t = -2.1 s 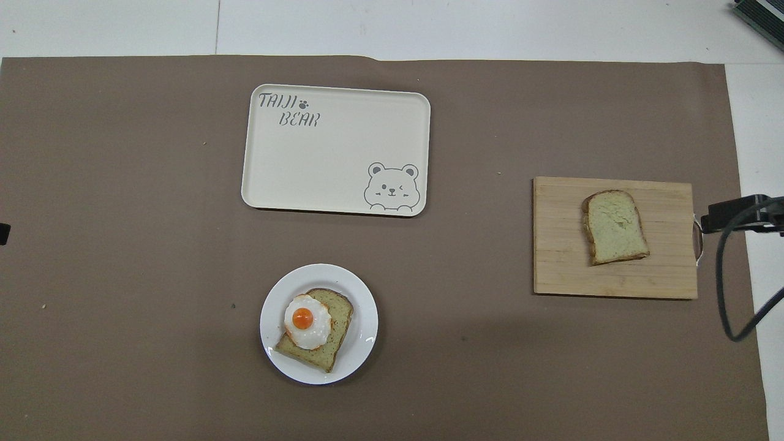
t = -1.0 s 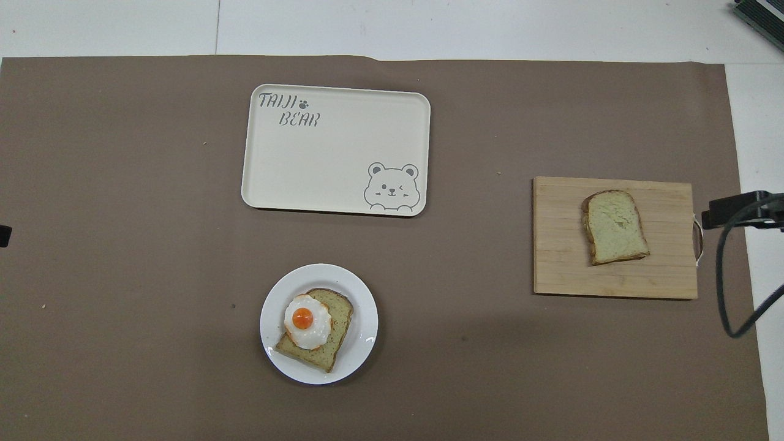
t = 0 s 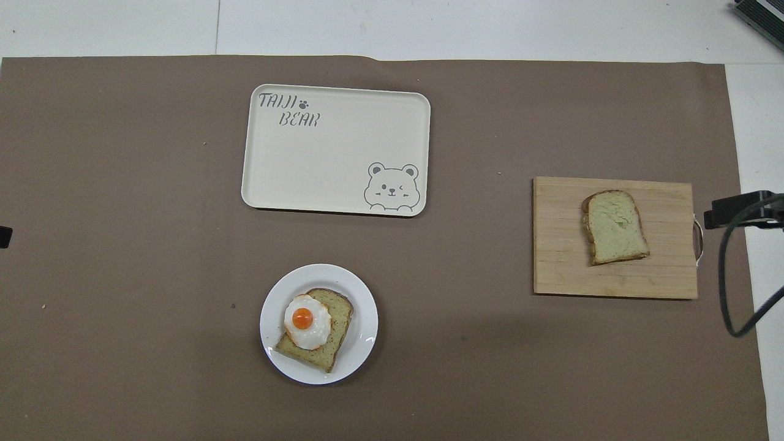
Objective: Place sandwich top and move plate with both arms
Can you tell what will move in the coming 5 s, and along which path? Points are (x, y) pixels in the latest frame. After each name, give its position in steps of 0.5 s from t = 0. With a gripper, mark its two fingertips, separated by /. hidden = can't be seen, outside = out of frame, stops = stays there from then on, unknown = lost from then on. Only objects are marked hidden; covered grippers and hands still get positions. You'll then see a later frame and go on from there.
right gripper: (704, 218)/(707, 222) (705, 218)/(708, 222) (706, 218)/(708, 222) (707, 218)/(709, 222) (708, 218)/(711, 222) (708, 219)/(711, 223) (696, 214)/(698, 218) (664, 208)/(667, 212) (641, 210)/(645, 214) (633, 210)/(638, 213) (620, 215)/(628, 217)

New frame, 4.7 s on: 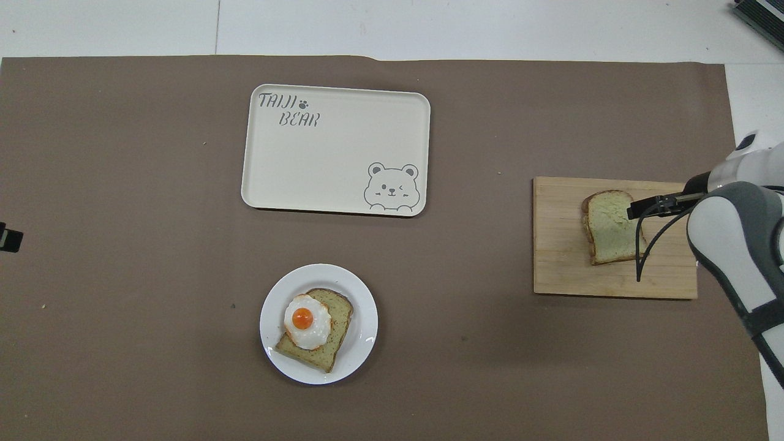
plain bread slice: (616, 227) (616, 227) (616, 227) (616, 227) (615, 227) (615, 221) (610, 216) (579, 219) (512, 234) (443, 251) (382, 277)
right gripper: (627, 212)/(632, 214) (615, 217)/(624, 218) (612, 221)/(625, 222) (616, 226)/(629, 225) (624, 226)/(631, 225) (627, 220)/(632, 221) (624, 214)/(629, 215) (594, 215)/(599, 216) (524, 224)/(528, 226) (449, 237)/(454, 239) (378, 268)/(383, 271)

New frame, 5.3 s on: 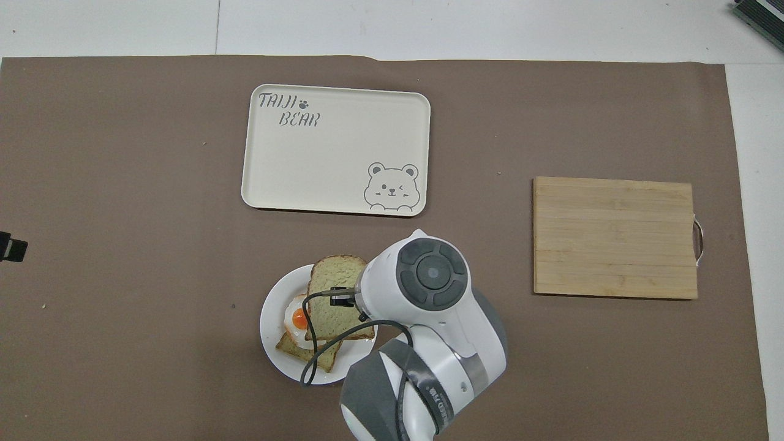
plain bread slice: (339, 299) (321, 313) stops
left gripper: (26, 251)/(22, 252) (26, 251)/(22, 252) (26, 251)/(22, 252) (26, 253)/(22, 254) (26, 255)/(22, 256) (26, 256)/(22, 257) (27, 262)/(23, 263) (24, 263)/(20, 264) (39, 259)/(36, 261) (98, 260)/(93, 261) (157, 278)/(152, 278)
right gripper: (330, 296)/(334, 299) (308, 313)/(313, 315) (307, 317)/(312, 318) (305, 316)/(312, 318) (300, 312)/(312, 316) (343, 274)/(351, 277) (421, 225)/(429, 231) (493, 190)/(499, 195) (546, 172)/(552, 177) (589, 164)/(594, 169) (661, 165)/(664, 170)

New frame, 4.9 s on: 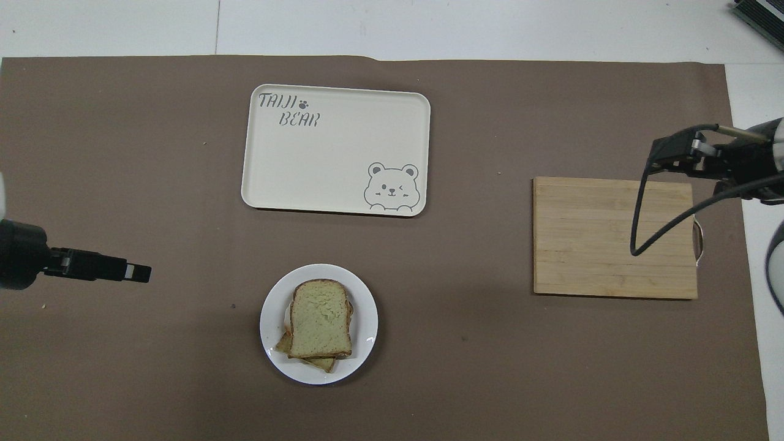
plain bread slice: (321, 318) (321, 318) (321, 318) (321, 318) (321, 318) (321, 318) (321, 319) (325, 320) (323, 304) (309, 232) (297, 167)
white round plate: (318, 323) (318, 323) (318, 323) (318, 323) (318, 323) (318, 323) (319, 323) (322, 324) (320, 308) (305, 238) (293, 174)
bread slice with fried egg: (315, 328) (315, 328) (315, 328) (315, 328) (315, 328) (315, 328) (315, 328) (317, 329) (314, 314) (300, 245) (289, 181)
left gripper: (149, 274)/(145, 274) (192, 296)/(187, 296) (224, 315)/(212, 314) (264, 319)/(248, 321) (271, 320)/(256, 323) (273, 322)/(259, 326) (280, 325)/(269, 328) (279, 323)/(273, 325) (275, 307)/(271, 309) (260, 241)/(255, 243) (249, 178)/(244, 180)
right gripper: (648, 163)/(652, 168) (721, 175)/(725, 180) (717, 206)/(721, 210) (709, 228)/(711, 232) stops

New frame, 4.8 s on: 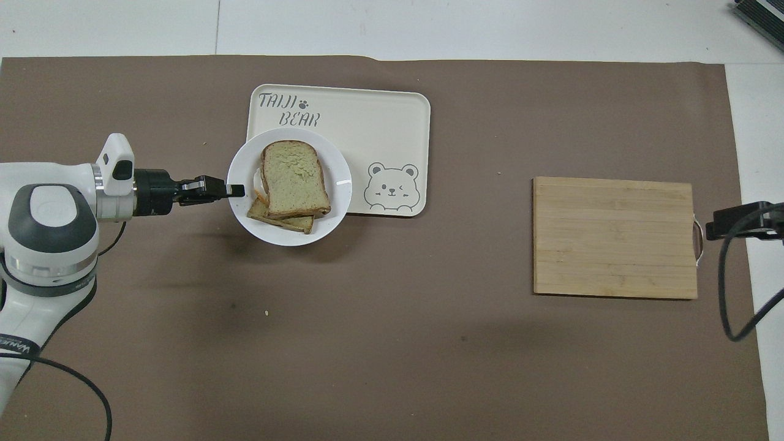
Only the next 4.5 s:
plain bread slice: (294, 179) (306, 141) (335, 142) (348, 148) stops
white round plate: (289, 186) (301, 148) (332, 149) (345, 154) stops
bread slice with fried egg: (285, 194) (297, 154) (328, 155) (342, 161) stops
left gripper: (245, 190)/(240, 192) (258, 152)/(253, 154) (290, 152)/(285, 154) (306, 162)/(300, 164) (286, 162)/(280, 159) (201, 166)/(198, 162) (89, 188)/(84, 188) (9, 240)/(5, 245) outside outside

